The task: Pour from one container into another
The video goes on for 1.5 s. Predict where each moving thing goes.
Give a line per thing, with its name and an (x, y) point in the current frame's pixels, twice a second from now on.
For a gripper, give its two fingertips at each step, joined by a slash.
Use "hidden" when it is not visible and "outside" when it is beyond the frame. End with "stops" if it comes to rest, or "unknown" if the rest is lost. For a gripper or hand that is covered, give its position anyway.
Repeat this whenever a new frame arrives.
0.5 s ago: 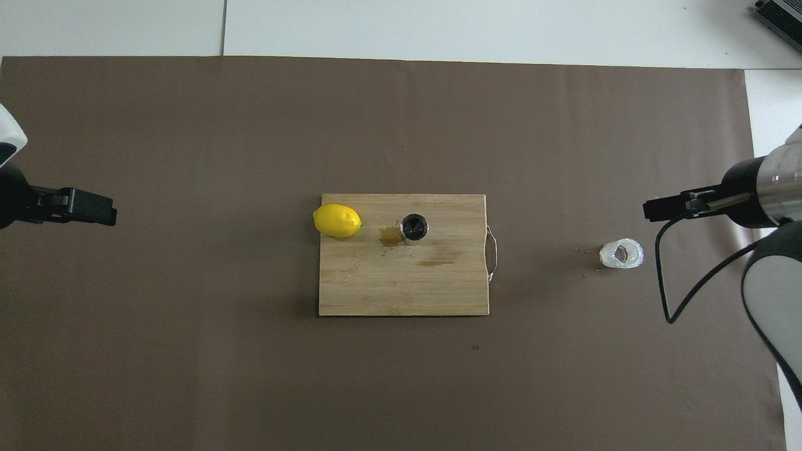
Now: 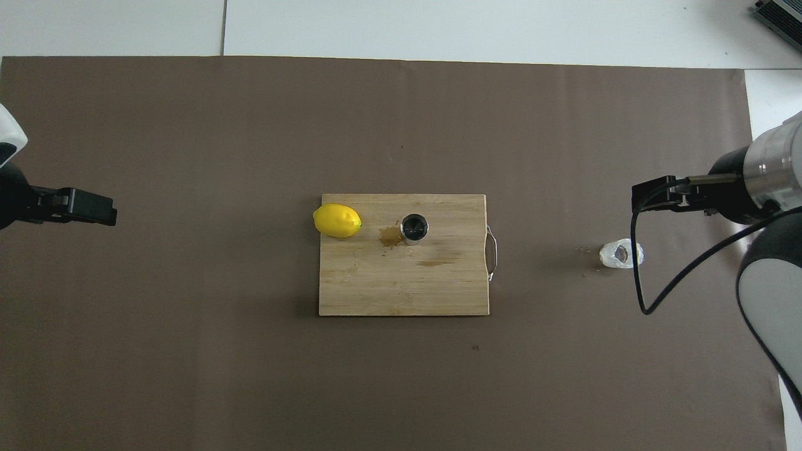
robot's right gripper: (703, 206)/(635, 205) (709, 213)/(641, 211) (716, 216)/(648, 212) (725, 220)/(658, 214)

